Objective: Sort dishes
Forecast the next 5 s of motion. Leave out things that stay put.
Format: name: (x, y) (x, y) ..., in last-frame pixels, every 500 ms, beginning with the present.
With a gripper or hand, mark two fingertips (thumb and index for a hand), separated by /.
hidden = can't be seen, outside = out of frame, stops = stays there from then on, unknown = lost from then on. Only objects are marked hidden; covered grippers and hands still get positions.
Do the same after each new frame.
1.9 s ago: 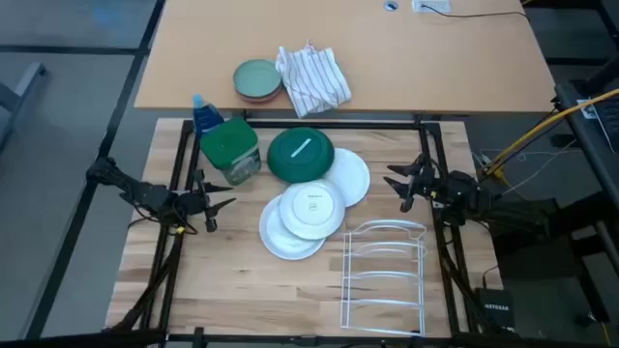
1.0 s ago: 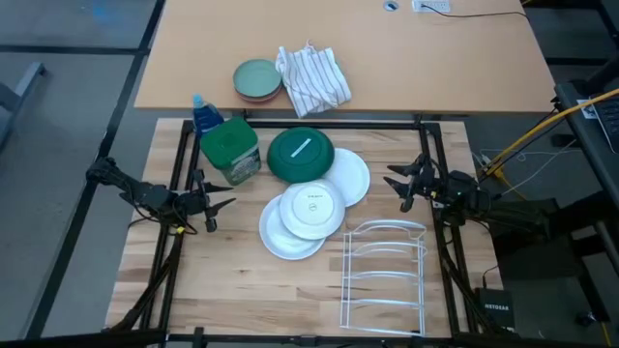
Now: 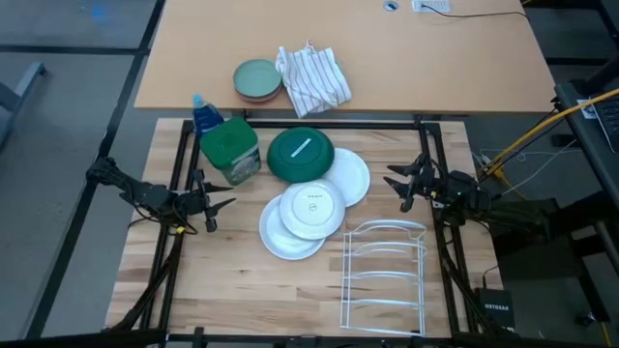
robot's left gripper: (234, 190)/(236, 199) (234, 189)/(235, 196) (227, 176)/(228, 184) (226, 168)/(228, 175) (264, 171)/(267, 180) (286, 193)/(287, 200) (281, 186)/(281, 193) (269, 182)/(269, 189) (268, 175)/(267, 181) (271, 174)/(271, 180) (274, 168)/(274, 178)

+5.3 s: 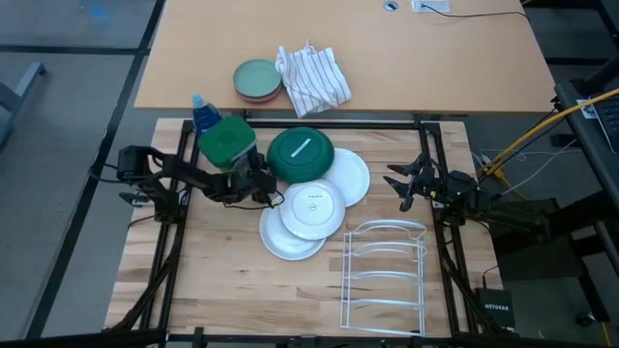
robot's left gripper: (272, 163)/(272, 174) (274, 162)/(274, 172) (276, 152)/(278, 163) stops
robot's right gripper: (384, 177)/(387, 167) (384, 177)/(387, 167) (384, 177)/(387, 167) (384, 175)/(388, 166) (390, 161)/(395, 153) (380, 145)/(387, 137) (345, 122)/(352, 116) (335, 126)/(343, 121) (334, 131)/(343, 127) (325, 128)/(335, 125) (315, 142)/(324, 140)

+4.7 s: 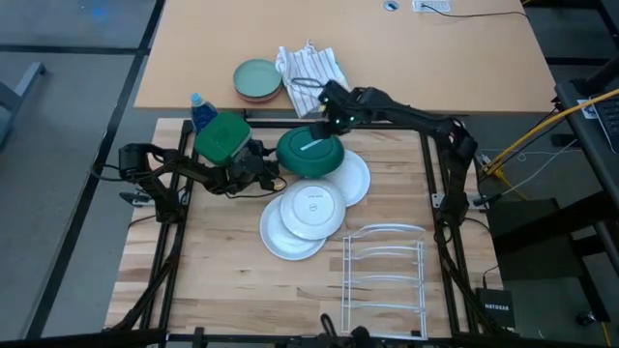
white plate with printed base: (312, 209) (312, 209) (312, 209) (312, 209) (312, 209) (312, 209) (312, 213) (310, 223) (309, 229) stops
robot's right gripper: (319, 135)/(329, 133) (313, 147)/(323, 146) (311, 148)/(321, 148) (317, 138)/(327, 140) (322, 137)/(332, 140) (325, 146)/(335, 149) (320, 152)/(330, 154) (317, 157)/(327, 159) (316, 155)/(326, 157) (317, 153)/(327, 154) (308, 139)/(318, 139)

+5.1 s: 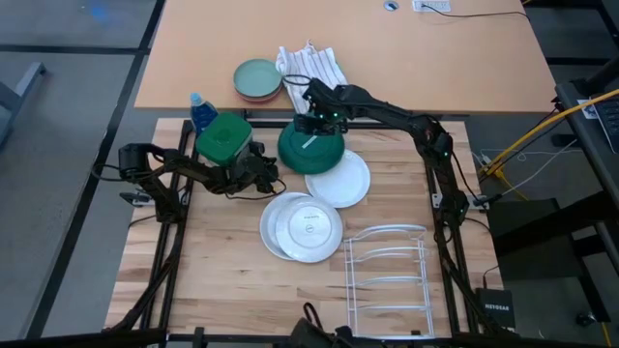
hand on the right: outside outside outside (375, 317)/(395, 307) (426, 296)/(446, 287) (444, 291)/(464, 282) (439, 296)/(462, 288) stops
robot's left gripper: (276, 160)/(276, 160) (278, 163)/(278, 164) (280, 166)/(280, 167) (280, 167)/(280, 167) (277, 169)/(277, 169) (277, 169)/(277, 169) (280, 169)/(281, 174) (285, 161)/(284, 171) (291, 156)/(290, 166) stops
robot's right gripper: (304, 134)/(314, 134) (313, 125)/(323, 126) (316, 117)/(325, 120) (336, 86)/(341, 93) (372, 46)/(373, 53) (386, 56)/(392, 59) (388, 70)/(395, 73) stops

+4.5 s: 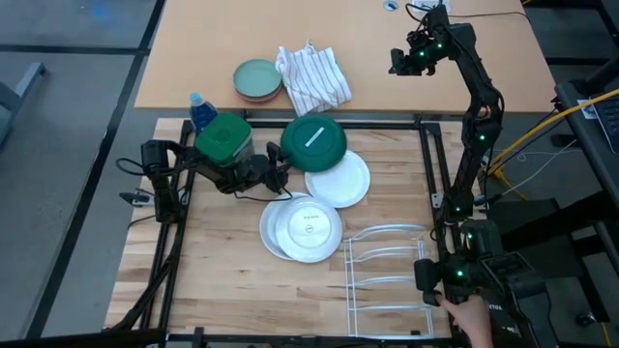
dark green plate: (313, 143) (313, 143) (313, 143) (313, 143) (313, 146) (310, 158) (307, 171) (297, 174) stops
white plate with printed base: (309, 229) (309, 229) (309, 229) (309, 229) (309, 229) (309, 230) (309, 237) (311, 250) stops
plain white plate: (292, 227) (292, 227) (292, 227) (292, 227) (292, 227) (291, 228) (288, 235) stops
hand on the right: (435, 297)/(460, 291) (434, 298)/(459, 292) (434, 299)/(458, 292) (428, 304)/(453, 295) (414, 314)/(442, 303) (400, 328)/(426, 316) (385, 342)/(409, 331) outside outside outside outside
robot's left gripper: (291, 159)/(289, 169) (290, 155)/(289, 164) (294, 152)/(297, 163) (307, 130)/(311, 142) (301, 139)/(303, 151) (298, 152)/(299, 163) (286, 164)/(287, 176) (273, 164)/(274, 176) (272, 159)/(275, 171) (266, 168)/(267, 180) (272, 166)/(273, 178)
robot's right gripper: (389, 72)/(397, 74) (389, 72)/(397, 74) (389, 73)/(397, 74) (382, 76)/(390, 77) (371, 81)/(379, 82) (360, 89)/(367, 88) (349, 100)/(355, 98) (336, 114)/(342, 111) (336, 116)/(343, 112) (337, 125)/(343, 123) (318, 126)/(326, 128)

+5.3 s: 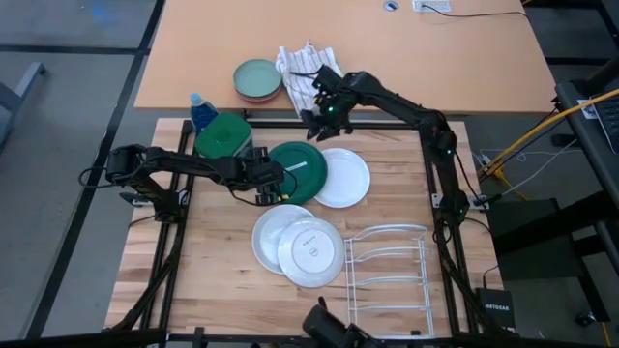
robot's left gripper: (271, 166)/(273, 179) (260, 182)/(260, 194) (258, 189)/(257, 200) (262, 187)/(261, 198) stops
robot's right gripper: (308, 139)/(317, 140) (308, 143)/(318, 144) (308, 144)/(318, 145) (311, 141)/(321, 142) (309, 144)/(319, 144) (300, 151)/(308, 149) (309, 160)/(311, 160) (316, 166)/(316, 166) (318, 168)/(318, 168) (317, 166)/(317, 166) (325, 161)/(325, 161)

